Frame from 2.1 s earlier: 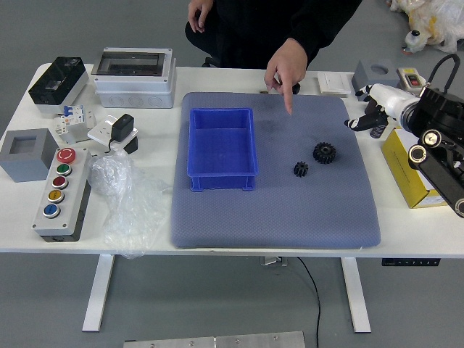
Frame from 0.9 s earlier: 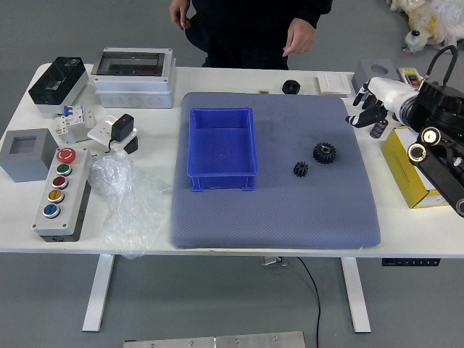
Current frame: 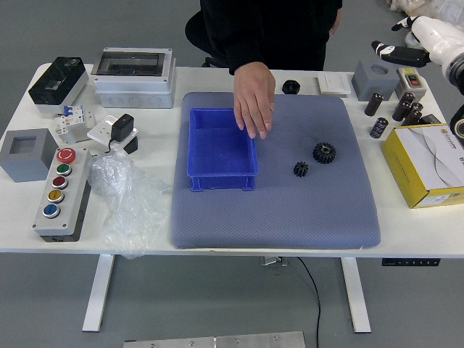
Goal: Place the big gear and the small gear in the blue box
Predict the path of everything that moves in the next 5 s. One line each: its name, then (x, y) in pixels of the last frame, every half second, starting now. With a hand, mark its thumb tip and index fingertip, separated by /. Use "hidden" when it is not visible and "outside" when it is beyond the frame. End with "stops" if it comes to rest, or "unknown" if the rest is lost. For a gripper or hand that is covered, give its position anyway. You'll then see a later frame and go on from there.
white and black robot hand: (373, 44)/(392, 29) (382, 35)/(401, 24) (384, 36)/(403, 25) (383, 40)/(402, 29) (384, 41)/(402, 30) (386, 41)/(405, 30) (393, 36)/(412, 24) (386, 41)/(404, 30) (369, 63)/(383, 53) (356, 86)/(366, 76) (348, 101)/(358, 91)
human hand on the left: (273, 109)/(264, 138) (237, 33)/(240, 44) (230, 21)/(225, 25) (248, 9)/(239, 12) (223, 15)/(220, 12) outside outside outside (222, 9)/(223, 38) (232, 11)/(241, 31) (243, 12)/(258, 23)
human hand on the right: (331, 33)/(333, 34) (346, 58)/(344, 60) (357, 58)/(368, 60) (348, 68)/(365, 64) (340, 71)/(358, 67) (333, 70)/(354, 70) stops

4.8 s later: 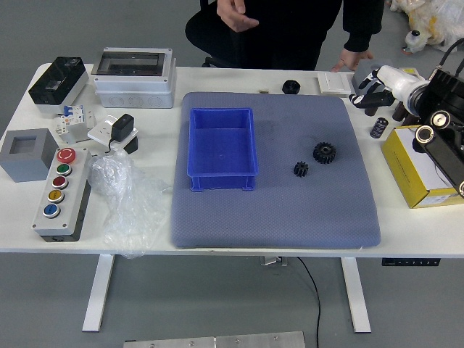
white and black robot hand: (350, 97)/(360, 87) (346, 107)/(355, 96) (341, 113)/(349, 102) (337, 119)/(344, 108) (332, 129)/(338, 117) (330, 138)/(335, 117) (327, 146)/(329, 120) (326, 149)/(326, 125) (327, 150)/(326, 126) (324, 150)/(324, 125) (323, 151)/(321, 126)
human hand on the left: (243, 12)/(258, 23) outside (243, 33)/(241, 63) (220, 14)/(214, 20) outside outside outside outside outside outside outside

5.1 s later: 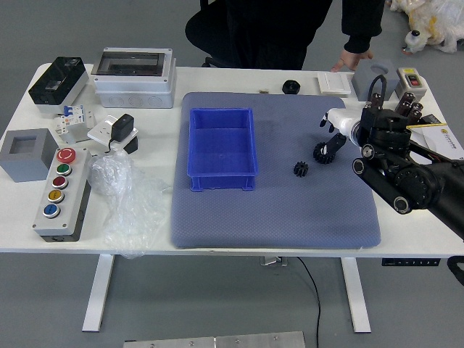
big black gear: (325, 153) (325, 153) (325, 153) (325, 153) (325, 153) (325, 153) (325, 153) (324, 154) (324, 151) (328, 142) (322, 124)
white and black robot hand: (323, 152)/(320, 126) (321, 150)/(318, 121) (323, 156)/(320, 127) (324, 158)/(321, 130) (323, 161)/(320, 133) (322, 165)/(319, 137) (321, 167)/(318, 139) (323, 165)/(321, 144) (322, 160)/(320, 141) (326, 152)/(325, 132) (320, 134)/(319, 114)

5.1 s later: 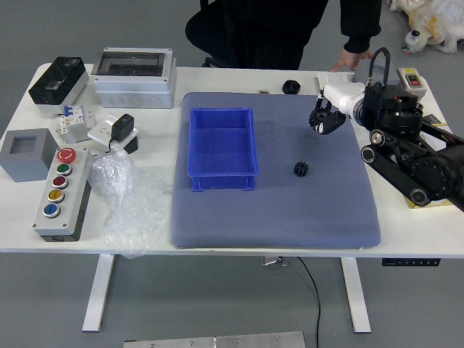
big black gear: (320, 120) (289, 120) (262, 116) (233, 118) (220, 123) (223, 129) (221, 150) (215, 170) stops
white and black robot hand: (319, 130)/(317, 109) (289, 134)/(285, 110) (263, 131)/(257, 106) (235, 133)/(228, 107) (221, 137)/(215, 112) (224, 140)/(220, 116) (224, 142)/(222, 119) (238, 137)/(238, 111) (266, 138)/(270, 111) (287, 145)/(293, 120) (294, 155)/(301, 132)

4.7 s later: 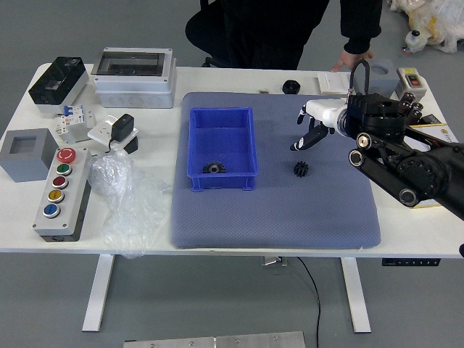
small black gear: (301, 169) (301, 169) (301, 169) (301, 169) (301, 169) (301, 169) (301, 169) (302, 168) (304, 166) (309, 157) (311, 141)
white and black robot hand: (292, 148)/(299, 123) (296, 160)/(303, 138) (295, 165)/(303, 145) (294, 170)/(301, 150) (293, 173)/(300, 155) (293, 175)/(299, 159) (294, 176)/(298, 162) (298, 173)/(300, 161) (301, 171)/(302, 159) (306, 162)/(307, 150) (308, 147)/(309, 133)

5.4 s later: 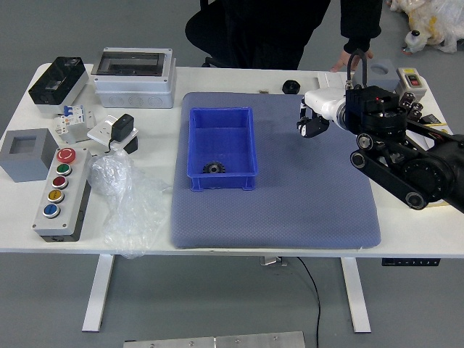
small black gear: (304, 126) (289, 120) (277, 117) (265, 119) (252, 120) (240, 125) (233, 128) (240, 160) (242, 172) (241, 176) (241, 176)
white and black robot hand: (302, 134)/(302, 118) (288, 128)/(287, 112) (276, 125)/(275, 109) (263, 127)/(262, 111) (249, 127)/(249, 112) (237, 131)/(237, 117) (230, 134)/(231, 121) (223, 137)/(228, 119) (234, 134)/(243, 113) (251, 129)/(262, 107) (276, 128)/(286, 107)

